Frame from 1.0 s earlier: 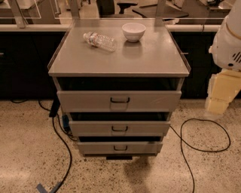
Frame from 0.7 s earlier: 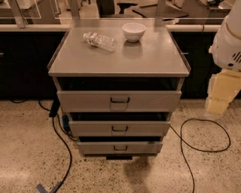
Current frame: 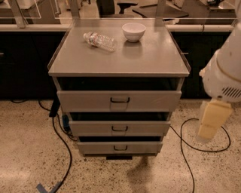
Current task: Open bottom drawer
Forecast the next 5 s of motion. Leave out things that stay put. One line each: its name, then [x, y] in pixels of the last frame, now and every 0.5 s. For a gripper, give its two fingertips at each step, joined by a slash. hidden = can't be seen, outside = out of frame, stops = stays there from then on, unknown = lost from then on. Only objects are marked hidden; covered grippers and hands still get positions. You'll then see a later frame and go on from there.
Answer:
robot gripper with yellow fingers: [202, 141]/[200, 73] [187, 169]/[186, 105] [172, 185]/[173, 125] [161, 191]/[164, 136] [160, 191]/[162, 139] [160, 191]/[160, 141] [156, 188]/[157, 140] [152, 182]/[153, 140] [150, 179]/[150, 141] [149, 178]/[149, 142] [144, 176]/[143, 142]

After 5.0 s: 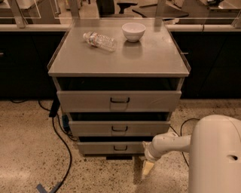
robot gripper with yellow fingers: [144, 176]/[143, 142] [142, 176]/[141, 144] [139, 176]/[138, 144] [136, 174]/[136, 144] [133, 173]/[133, 143] [131, 173]/[131, 143] [130, 172]/[129, 143] [128, 171]/[127, 143] [124, 168]/[125, 143] [122, 165]/[123, 142] [121, 161]/[122, 139]

